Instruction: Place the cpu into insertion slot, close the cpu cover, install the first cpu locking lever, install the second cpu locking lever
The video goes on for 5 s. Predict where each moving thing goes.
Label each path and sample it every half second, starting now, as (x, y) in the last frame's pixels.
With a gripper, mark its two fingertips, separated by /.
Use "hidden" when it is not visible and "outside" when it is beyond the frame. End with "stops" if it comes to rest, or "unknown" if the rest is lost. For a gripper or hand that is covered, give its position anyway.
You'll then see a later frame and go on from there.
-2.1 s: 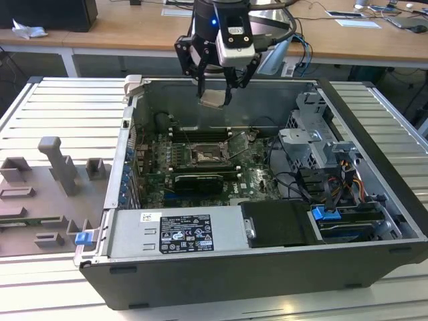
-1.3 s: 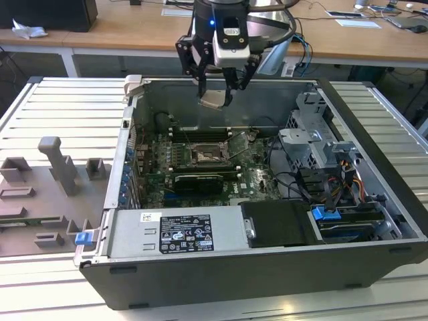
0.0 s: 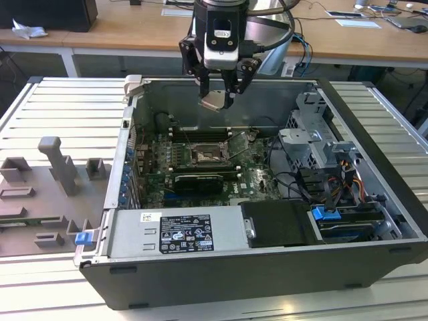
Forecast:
gripper: (226, 108)/(206, 100) (226, 109)/(207, 100) (226, 109)/(207, 100) (226, 111)/(207, 101) (226, 112)/(207, 102) (226, 113)/(208, 103) (226, 114)/(208, 103) (226, 114)/(209, 104) stops

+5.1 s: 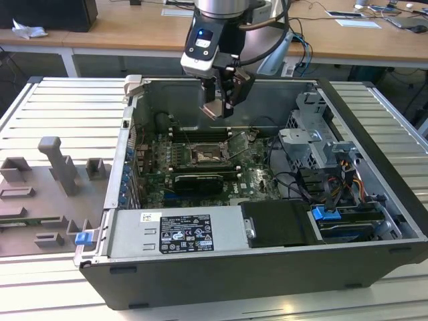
gripper: (226, 118)/(211, 106) (225, 119)/(211, 107) (225, 119)/(211, 107) (225, 120)/(211, 108) (225, 121)/(212, 108) (225, 122)/(214, 109) (224, 123)/(214, 110) (224, 125)/(214, 111) stops

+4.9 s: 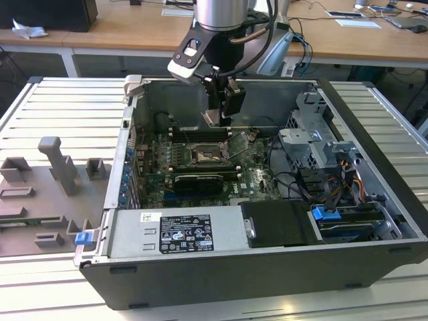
square silver CPU: (215, 117) (216, 118) (216, 119) (216, 120) (216, 121) (216, 123) (216, 125) (216, 126) stops
gripper: (224, 127)/(214, 113) (223, 128)/(215, 114) (223, 129)/(215, 115) (222, 130)/(216, 115) (222, 131)/(217, 116) (221, 133)/(218, 118) (221, 136)/(218, 121) (220, 137)/(218, 122) stops

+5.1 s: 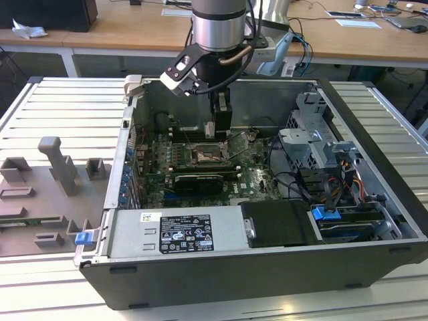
square silver CPU: (216, 130) (215, 131) (215, 133) (215, 134) (214, 136) (214, 137) (214, 138) (214, 139) (214, 140) (213, 143) (213, 145)
gripper: (220, 140)/(218, 125) (220, 142)/(217, 128) (220, 144)/(217, 129) (219, 145)/(217, 130) (219, 146)/(217, 131) (219, 147)/(216, 133) (219, 149)/(216, 134) (218, 150)/(216, 135) (218, 151)/(216, 136) (218, 153)/(216, 138) (218, 156)/(215, 141)

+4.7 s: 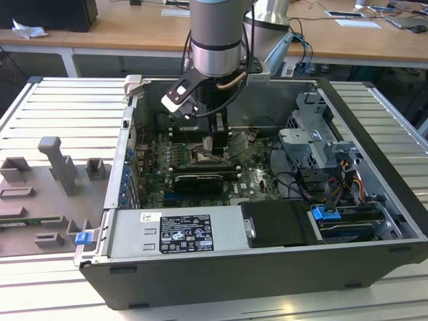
square silver CPU: (213, 144) (213, 145) (213, 146) (213, 146) (213, 145) (212, 146) (210, 147) (208, 148) stops
gripper: (218, 155)/(215, 140) (218, 156)/(215, 141) (218, 156)/(215, 142) (218, 157)/(215, 142) (217, 154)/(215, 140) (216, 155)/(214, 141) (213, 157)/(211, 143) (211, 157)/(209, 143) (210, 159)/(209, 145) stops

